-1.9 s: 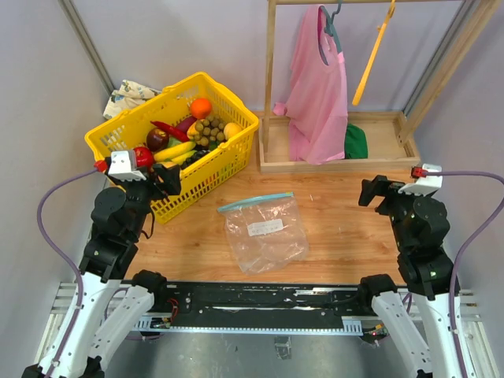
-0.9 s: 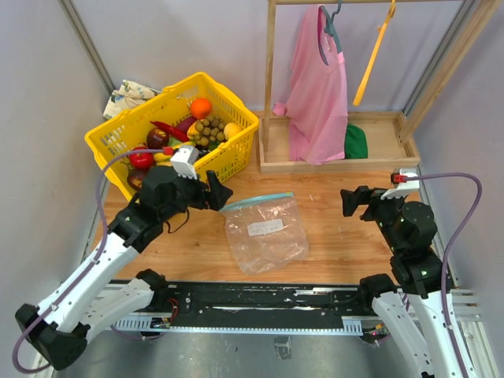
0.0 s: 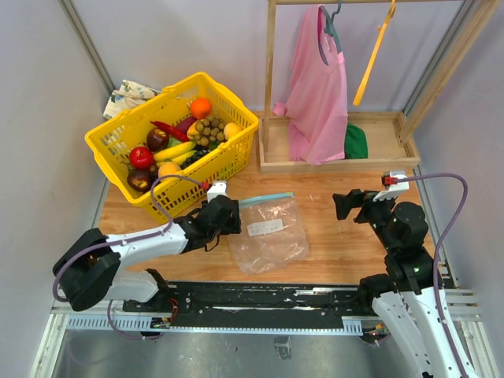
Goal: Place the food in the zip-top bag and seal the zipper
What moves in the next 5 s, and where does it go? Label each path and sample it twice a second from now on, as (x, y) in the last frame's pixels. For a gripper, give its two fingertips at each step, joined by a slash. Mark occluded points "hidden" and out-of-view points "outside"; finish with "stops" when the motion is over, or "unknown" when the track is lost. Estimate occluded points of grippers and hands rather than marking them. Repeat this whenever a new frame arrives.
clear zip-top bag: (265, 232) (269, 232) (269, 215) (268, 201) (270, 199) (275, 205) (278, 202) (292, 188) (311, 186) (284, 187) (285, 188)
robot's left gripper: (223, 221)/(240, 221) (236, 219)/(236, 219) (247, 188)/(247, 188) (253, 176)/(253, 176) (259, 182)/(259, 182) (263, 185)/(263, 185) (264, 185)/(264, 185) (252, 171)/(266, 194) (261, 178)/(275, 189) (275, 189)/(288, 188) (274, 191)/(283, 189)
robot's right gripper: (334, 194)/(362, 191) (332, 195)/(360, 191) (323, 194)/(349, 188) (314, 191)/(336, 180) (309, 189)/(326, 178) (297, 199)/(309, 188) (296, 201)/(296, 200) (314, 187)/(315, 187) (317, 186)/(317, 186) (304, 189)/(305, 188) (303, 187)/(304, 187)

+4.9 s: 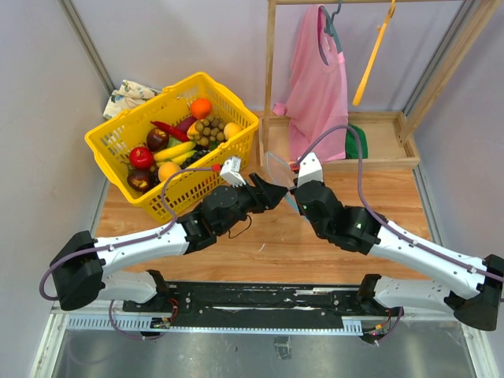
clear zip-top bag: (285, 187) (287, 192) (290, 194) (290, 196) (291, 195) (295, 193) (297, 194) (300, 200) stops
robot's left gripper: (274, 190)/(286, 188) (271, 194)/(278, 193) (277, 201)/(277, 201) (274, 196)/(274, 196) (274, 197)/(274, 197) (272, 196)/(272, 196) (270, 192)/(284, 195) (239, 156)/(263, 159) (173, 130)/(199, 125) (149, 134)/(168, 123) (148, 123)/(161, 116)
robot's right gripper: (302, 188)/(303, 187) (299, 188)/(300, 188) (298, 190)/(298, 190) (320, 183)/(324, 181) (318, 192)/(319, 192) (331, 185)/(331, 185) (321, 188)/(322, 188) (313, 192)/(313, 191) (310, 192)/(310, 192) stops

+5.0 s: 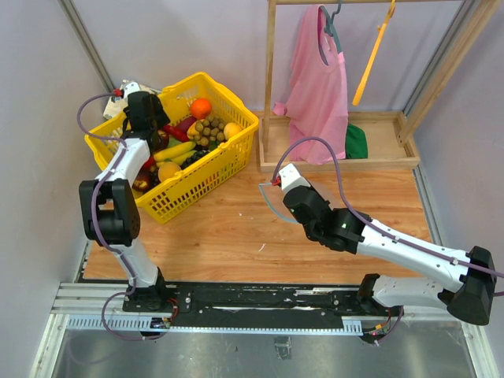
clear zip-top bag: (298, 202) (298, 202) (297, 202) (295, 201) (291, 202) (285, 203) (283, 204) (284, 205) (282, 201) stops
red chili pepper: (171, 131) (171, 131) (167, 121) (173, 115) (204, 126) (231, 147) (244, 162) (261, 179) (271, 190) (278, 197) (280, 202)
robot's left gripper: (148, 122)/(161, 114) (157, 120)/(159, 119) (149, 109)/(151, 108) (148, 96)/(151, 95) (185, 106)/(187, 106) (215, 129)/(218, 129) (228, 142)/(230, 142) (246, 158)/(248, 158) (257, 168)/(260, 169) (267, 178)/(269, 179) (263, 178)/(279, 182)
robot's right gripper: (307, 191)/(307, 191) (306, 192)/(307, 191) (307, 192)/(307, 191) (307, 192)/(307, 192) (303, 194)/(303, 193) (295, 194)/(296, 194) (291, 195)/(292, 195) (289, 194)/(290, 194) (288, 193)/(288, 192) (285, 191)/(285, 190) (284, 189)/(284, 188)

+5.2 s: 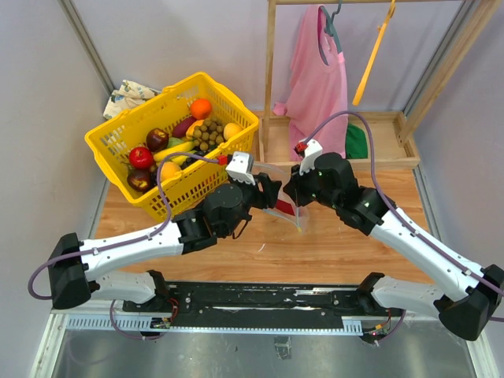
clear zip-top bag: (282, 197) (280, 192) (282, 193) (285, 194) (289, 190) (301, 189) stops
red chili pepper: (281, 204) (283, 202) (283, 202) (286, 203) (282, 199) (297, 204) (310, 203) (309, 198) stops
robot's left gripper: (262, 177)/(281, 181) (257, 181)/(275, 184) (253, 190)/(270, 191) (270, 198)/(270, 198) (276, 174)/(276, 174) (284, 182)/(284, 182) (284, 193)/(284, 193) (283, 193)/(287, 194) (261, 171)/(278, 176) (208, 138)/(238, 139) (161, 124)/(190, 118)
robot's right gripper: (284, 188)/(285, 188) (289, 185)/(290, 185) (290, 187)/(290, 186) (293, 189)/(293, 189) (317, 181)/(318, 181) (328, 178)/(328, 178) (337, 176)/(338, 176) (322, 181)/(323, 181) stops

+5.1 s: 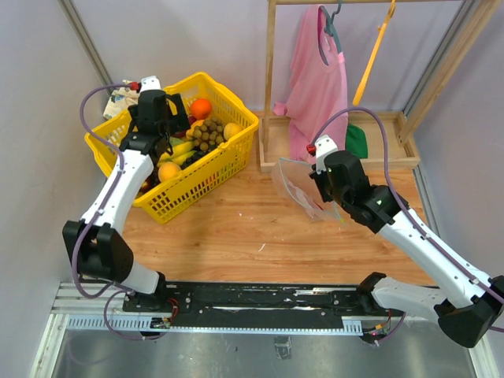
dark red apple: hidden (157, 139) hidden hidden hidden (182, 120) (207, 131) (247, 150) (277, 165) (284, 173) (286, 179)
robot's left gripper: (153, 126)/(181, 117) (143, 131)/(167, 120) (146, 140)/(168, 130) (148, 139)/(168, 131) (144, 121)/(166, 113) (171, 118)/(194, 114) (208, 127)/(227, 130) (248, 141)/(263, 152) (280, 157)/(292, 172) (289, 168)/(303, 182) (283, 172)/(301, 182)
robot's right gripper: (321, 181)/(322, 180) (321, 181)/(321, 180) (320, 180)/(321, 180) (320, 180)/(321, 179) (320, 180)/(321, 179) (320, 180)/(321, 180) (318, 179)/(319, 179) (315, 180)/(316, 180) (313, 180)/(313, 180) (311, 181)/(312, 181) (307, 183)/(307, 183)

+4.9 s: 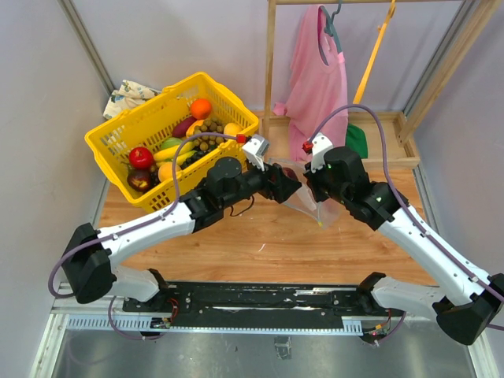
clear zip-top bag: (306, 194) (300, 197) (297, 197) (294, 196) (293, 195) (293, 192) (295, 192) (300, 194) (304, 193) (309, 192) (313, 191)
red chili pepper: (310, 198) (310, 201) (306, 201) (296, 197) (293, 195) (285, 190) (281, 190) (291, 191) (300, 191) stops
dark red apple: (286, 178) (285, 187) (289, 202) (300, 205) (302, 205) (295, 203) (293, 206) (302, 206) (312, 204) (316, 205) (317, 206)
robot's left gripper: (283, 173)/(301, 183) (280, 173)/(301, 181) (276, 174)/(300, 181) (262, 172)/(285, 178) (261, 191)/(272, 193) (267, 180)/(267, 180) (272, 184)/(272, 184) (275, 182)/(275, 182) (279, 187)/(281, 188) (250, 163)/(275, 169) (209, 123)/(237, 125)
robot's right gripper: (308, 182)/(309, 182) (300, 184)/(300, 184) (299, 184)/(300, 184) (299, 184)/(300, 184) (301, 183)/(301, 183) (321, 177)/(322, 177) (319, 178)/(324, 176) (326, 175)/(327, 175) (331, 174)/(332, 174) (329, 175)/(329, 174) (327, 175)/(327, 175)

